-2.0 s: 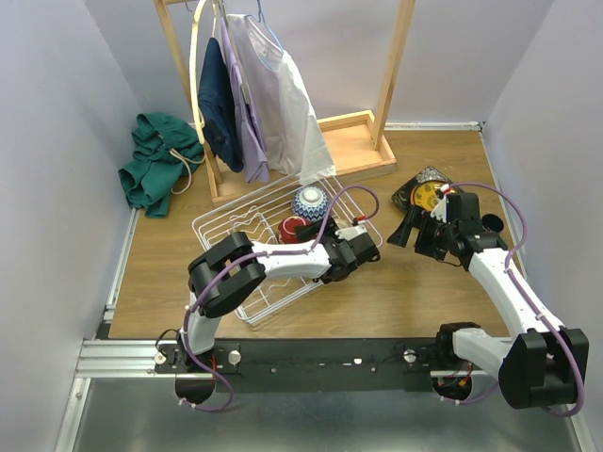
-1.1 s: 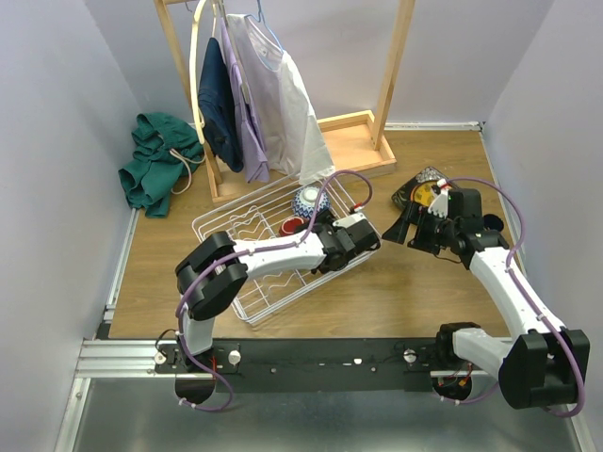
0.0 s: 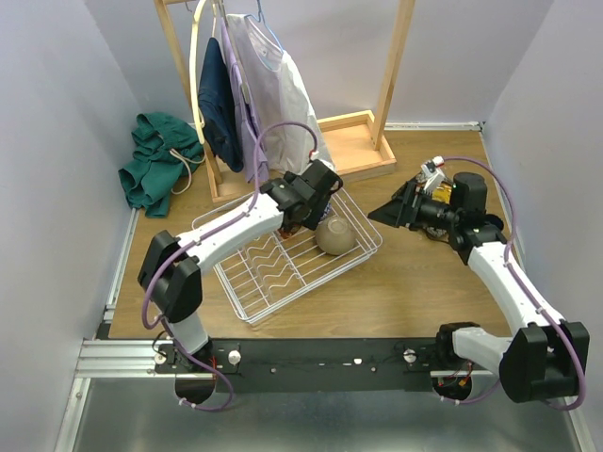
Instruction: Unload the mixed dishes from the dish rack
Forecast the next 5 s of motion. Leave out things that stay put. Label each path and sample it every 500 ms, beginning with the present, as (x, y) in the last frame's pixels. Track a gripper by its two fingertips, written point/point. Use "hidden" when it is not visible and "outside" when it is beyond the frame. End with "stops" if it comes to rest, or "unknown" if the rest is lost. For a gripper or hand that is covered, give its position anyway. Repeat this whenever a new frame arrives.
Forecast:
red bowl with white interior: (291, 222) (293, 216) (302, 212) (312, 211) (316, 209) (342, 213) (402, 212) (417, 221) (418, 233) (419, 243) (419, 243)
robot's left gripper: (283, 207)/(306, 219) (284, 201)/(309, 205) (290, 205)/(314, 202) (299, 208)/(319, 203) (295, 203)/(315, 198) (270, 195)/(300, 195) (258, 191)/(291, 196) (259, 193)/(291, 199) (261, 196)/(293, 204) (277, 205)/(307, 208) (300, 222)/(326, 212)
robot's right gripper: (370, 215)/(383, 217) (349, 211)/(359, 214) (329, 210)/(338, 212) (315, 211)/(320, 212) (321, 213)/(321, 213) (352, 213)/(352, 213) (423, 219)/(423, 219) (436, 245)/(436, 245) (429, 249)/(441, 256) (426, 220)/(453, 237) (416, 215)/(440, 231)

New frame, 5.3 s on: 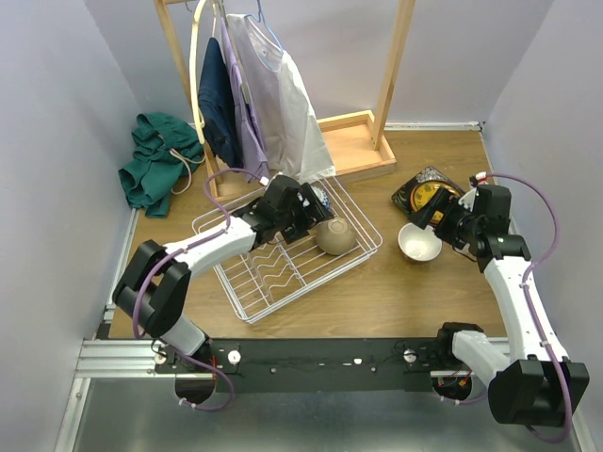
beige bowl with black interior: (335, 235) (336, 235) (337, 235) (337, 235) (336, 235) (329, 229) (322, 226) (320, 231) hidden hidden hidden
robot's left gripper: (309, 231)/(332, 216) (314, 238)/(336, 223) (317, 238)/(337, 222) (319, 237)/(336, 223) (319, 234)/(333, 223) (312, 233)/(330, 224) (304, 213)/(324, 222) (313, 219)/(326, 241) (317, 225)/(326, 249) (318, 231)/(323, 255) (317, 230)/(322, 255)
robot's right gripper: (410, 218)/(435, 231) (405, 222)/(430, 233) (405, 222)/(430, 233) (404, 223)/(429, 234) (403, 223)/(428, 234) (398, 221)/(422, 230) (388, 213)/(408, 219) (366, 205)/(382, 205) (338, 208)/(344, 199) (322, 238)/(321, 230) (320, 244)/(319, 243)

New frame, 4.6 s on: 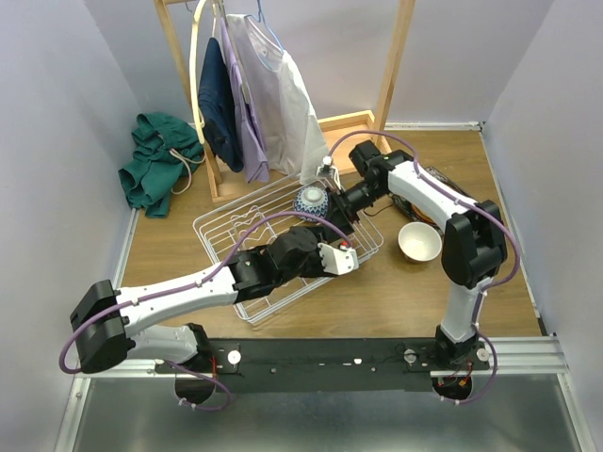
beige bowl with black interior: hidden hidden hidden (364, 216) (408, 211) (419, 228) (421, 239) stops
robot's left gripper: (317, 229)/(322, 254) (317, 230)/(322, 255) (305, 216)/(318, 248) (293, 219)/(316, 246) (285, 221)/(313, 239) (280, 216)/(311, 226) (278, 217)/(310, 226) (278, 217)/(310, 226) (279, 217)/(310, 227) (292, 198)/(314, 220) (297, 197)/(305, 224)
robot's right gripper: (322, 243)/(321, 235) (320, 244)/(319, 244) (322, 239)/(322, 238) (345, 216)/(346, 215) (387, 206)/(390, 206) (410, 234)/(413, 234) (407, 232)/(409, 233) (400, 231)/(413, 233) (396, 226)/(413, 228) (399, 215)/(427, 220) (399, 218)/(432, 223)

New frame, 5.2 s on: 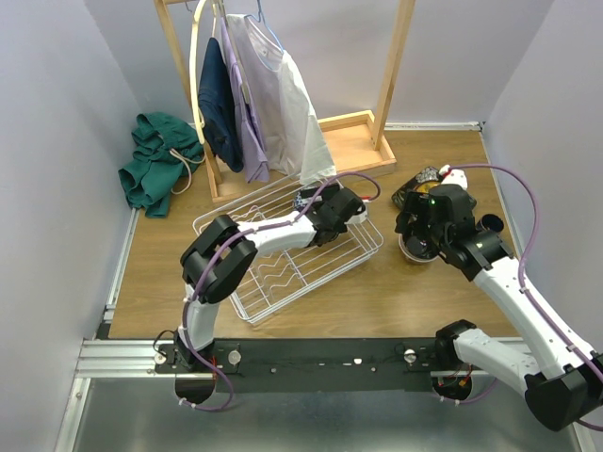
white wire dish rack: (288, 245) (299, 244) stops
robot's left gripper: (305, 193)/(310, 220) (315, 191)/(318, 218) (317, 194)/(319, 222) (318, 195)/(320, 222) (318, 195)/(319, 221) (320, 198)/(321, 220) (317, 199)/(318, 221) (309, 203)/(316, 225) (302, 207)/(319, 224) (295, 205)/(318, 214) (297, 209)/(318, 209)
robot's right gripper: (400, 218)/(434, 223) (398, 214)/(433, 218) (397, 215)/(432, 219) (395, 216)/(429, 219) (393, 217)/(427, 220) (392, 219)/(426, 221) (392, 218)/(426, 220) (392, 210)/(426, 213) (386, 204)/(418, 208) (369, 210)/(397, 213) (346, 210)/(369, 215)

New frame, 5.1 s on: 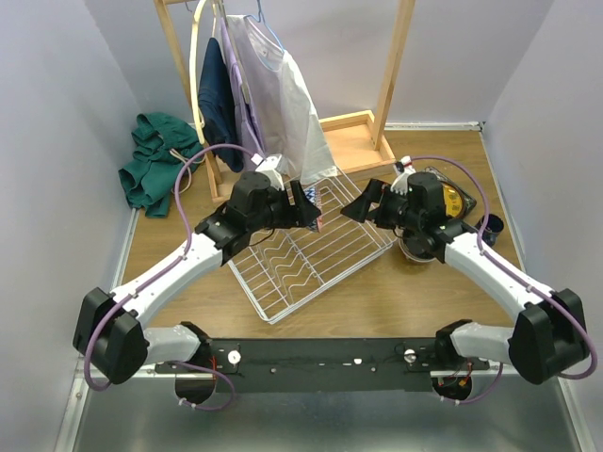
blue patterned bowl with red patterned interior: (310, 209) (320, 208) (326, 207) (329, 207) (353, 217) (388, 250) (401, 273) (399, 278) (396, 282) stops
robot's left gripper: (300, 210)/(320, 210) (309, 209)/(326, 209) (312, 210)/(327, 210) (300, 209)/(321, 208) (282, 194)/(309, 197) (265, 172)/(296, 177) (262, 168)/(294, 173) (252, 166)/(285, 171) (242, 162)/(277, 167) (223, 159)/(260, 161) (197, 181)/(235, 179)
robot's right gripper: (342, 210)/(364, 215) (329, 208)/(345, 215) (332, 208)/(333, 208) (339, 210)/(339, 210) (369, 219)/(369, 219) (407, 256)/(407, 256) (421, 282)/(421, 282) (418, 290)/(418, 290) (410, 291)/(414, 294) (403, 276)/(429, 295) (426, 238)/(456, 257)

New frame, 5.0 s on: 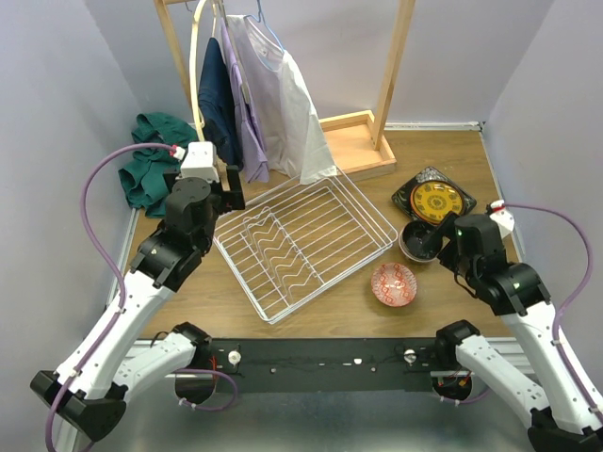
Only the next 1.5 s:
robot's left gripper: (197, 181)/(235, 179) (152, 223)/(188, 208) (110, 246)/(147, 226) (117, 265)/(155, 251)
robot's right gripper: (426, 238)/(456, 257) (437, 206)/(472, 221) (494, 204)/(530, 222) (494, 221)/(529, 237)

